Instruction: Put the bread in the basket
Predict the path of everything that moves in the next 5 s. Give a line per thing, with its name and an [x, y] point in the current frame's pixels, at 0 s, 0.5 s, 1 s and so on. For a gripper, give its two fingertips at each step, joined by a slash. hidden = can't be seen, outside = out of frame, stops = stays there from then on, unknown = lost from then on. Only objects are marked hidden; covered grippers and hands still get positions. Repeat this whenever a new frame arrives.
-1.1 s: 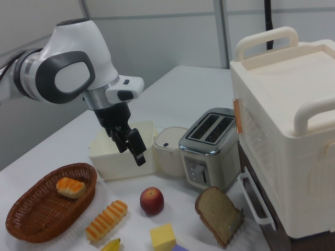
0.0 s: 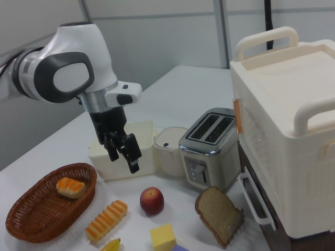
gripper: [135, 171]/[117, 160] [135, 171]/[116, 160] [135, 171]/[117, 160] [135, 171]/[117, 161] [130, 174]/[111, 164] [119, 178]/[99, 172] [121, 192]/[102, 185] [113, 199]/[94, 192] [113, 205]/[94, 198] [116, 208]/[97, 201] [116, 214]/[97, 207]

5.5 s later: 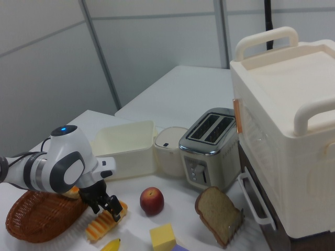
long ridged bread roll: [107, 221] [106, 220] [106, 219] [105, 207] [98, 196] [71, 193] [44, 189] [42, 197] [41, 204] [41, 207] [42, 207]
gripper: [117, 219]/[99, 212] [116, 220]/[98, 214] [111, 219]/[107, 217] [112, 212]/[109, 210] [109, 192]/[106, 191] [70, 182]/[67, 181] [50, 187]/[46, 187] [49, 190]/[36, 190] [53, 188]/[33, 187] [90, 160]/[75, 154] [131, 164]/[115, 155]

